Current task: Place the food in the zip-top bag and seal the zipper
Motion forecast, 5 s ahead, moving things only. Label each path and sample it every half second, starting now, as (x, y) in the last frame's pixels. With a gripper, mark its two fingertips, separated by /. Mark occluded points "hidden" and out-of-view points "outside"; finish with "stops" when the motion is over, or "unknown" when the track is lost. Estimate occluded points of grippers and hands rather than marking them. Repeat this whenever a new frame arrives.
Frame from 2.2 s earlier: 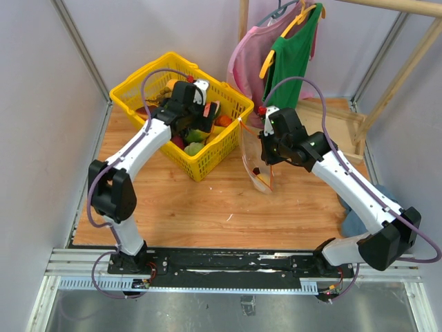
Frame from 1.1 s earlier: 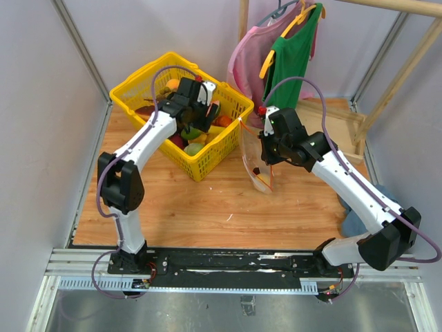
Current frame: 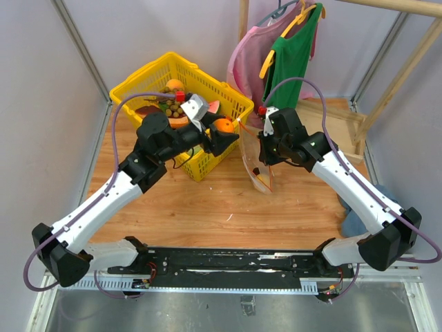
green and orange mango: (220, 128) (242, 136) (247, 140) (247, 149) (247, 158) (248, 166) (250, 164) stops
robot's left gripper: (226, 119)/(239, 134) (251, 126)/(260, 143) (256, 130)/(265, 147) (252, 139)/(262, 155) (250, 139)/(262, 157) (237, 121)/(255, 137) (204, 116)/(227, 122) (188, 130)/(210, 130) (196, 137)/(216, 139) (206, 143)/(223, 146) (207, 144)/(224, 147)

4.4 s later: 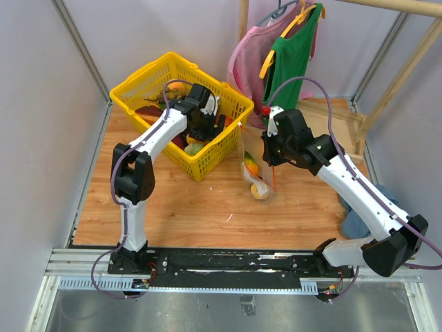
yellow oval fruit: (212, 138) (213, 138) (213, 138) (213, 139) (213, 137) (213, 130) (216, 123) (234, 131) (248, 139) (249, 148) (253, 163)
robot's left gripper: (206, 141)/(222, 144) (207, 144)/(224, 147) (208, 144)/(226, 141) (210, 141)/(226, 134) (210, 139)/(223, 134) (206, 122)/(219, 119) (207, 110)/(221, 113) (230, 117)/(243, 129) (251, 127)/(261, 144) (250, 140)/(259, 155) (245, 136)/(258, 156)

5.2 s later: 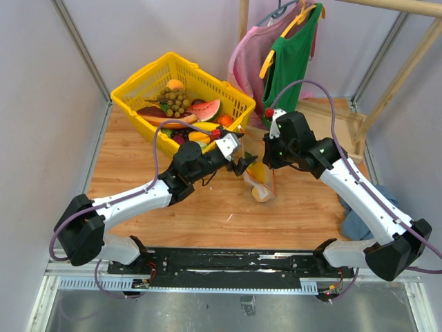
robot's left gripper: (244, 135)/(258, 156) (233, 125)/(252, 143) (203, 113)/(227, 119) (187, 126)/(209, 120) (189, 138)/(211, 132) (197, 134)/(214, 127) (200, 132)/(214, 125) (191, 131)/(207, 120) (198, 126)/(204, 122) (194, 117)/(198, 115) (192, 109)/(196, 107)

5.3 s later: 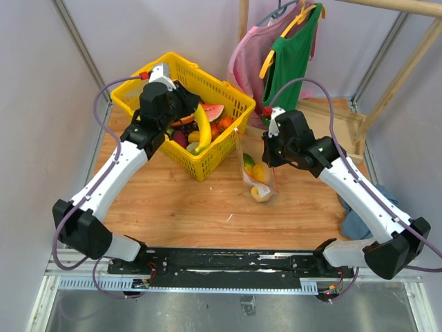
yellow banana: (204, 129) (229, 136) (244, 145) (249, 156) (251, 168) (249, 174) stops
robot's left gripper: (195, 98)/(199, 97) (219, 98)/(223, 97) (230, 110)/(234, 109) (233, 120)/(238, 119) (230, 128)/(245, 126) (230, 128)/(253, 126) (214, 122)/(238, 122) (192, 120)/(216, 121) (186, 139)/(209, 142) (187, 153)/(209, 156) (198, 153)/(203, 154)

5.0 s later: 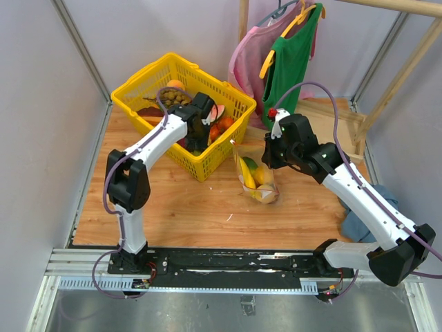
yellow oval fruit: (263, 176) (263, 176) (263, 176) (263, 177) (264, 178) (266, 178) (266, 177) (268, 176) (269, 174) stops
pale green cabbage: (196, 149) (209, 144) (225, 141) (244, 155) (250, 164) (248, 167) (249, 168) (250, 181) (249, 180) (252, 179) (253, 179)
purple sweet potato: (181, 142) (187, 145) (194, 148) hidden hidden (194, 149) (194, 149) hidden (194, 149) stops
robot's left gripper: (198, 153)/(203, 153) (195, 129)/(205, 129) (217, 133)/(227, 136) (241, 149)/(250, 156) (243, 157)/(252, 164) (238, 156)/(256, 167) (236, 152)/(257, 166) (235, 145)/(258, 157) (193, 125)/(219, 126) (184, 135)/(208, 135) (189, 148)/(206, 148)

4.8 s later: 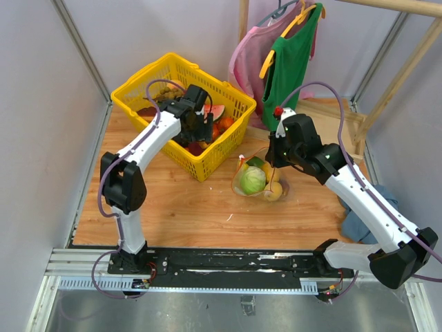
clear zip-top bag: (260, 178) (260, 178) (260, 178) (260, 178) (260, 179) (260, 181) (260, 183) (261, 184) stops
yellow oval fruit: (271, 174) (273, 174) (272, 174) (272, 174) (271, 176) (271, 178) (271, 180) (271, 181) (272, 182) stops
purple sweet potato: (194, 149) (195, 149) (195, 148) (193, 140) (205, 142) (234, 153) (253, 172) (253, 178) (252, 184) (251, 190) (250, 192)
robot's left gripper: (187, 142)/(207, 142) (189, 155)/(204, 155) (191, 152)/(203, 153) (189, 129)/(202, 129) (201, 128)/(213, 129) (235, 149)/(244, 158) (257, 165)/(263, 180) (260, 166)/(269, 176) (254, 171)/(264, 171) (247, 175)/(265, 172) (240, 172)/(259, 169)
robot's right gripper: (267, 157)/(267, 157) (267, 157)/(267, 157) (267, 157)/(267, 157) (267, 157)/(267, 157) (265, 159)/(265, 159) (264, 161)/(264, 161) (263, 162)/(263, 162) (263, 163)/(263, 163) (262, 164)/(262, 164) (262, 167)/(262, 167) (262, 170)/(262, 170)

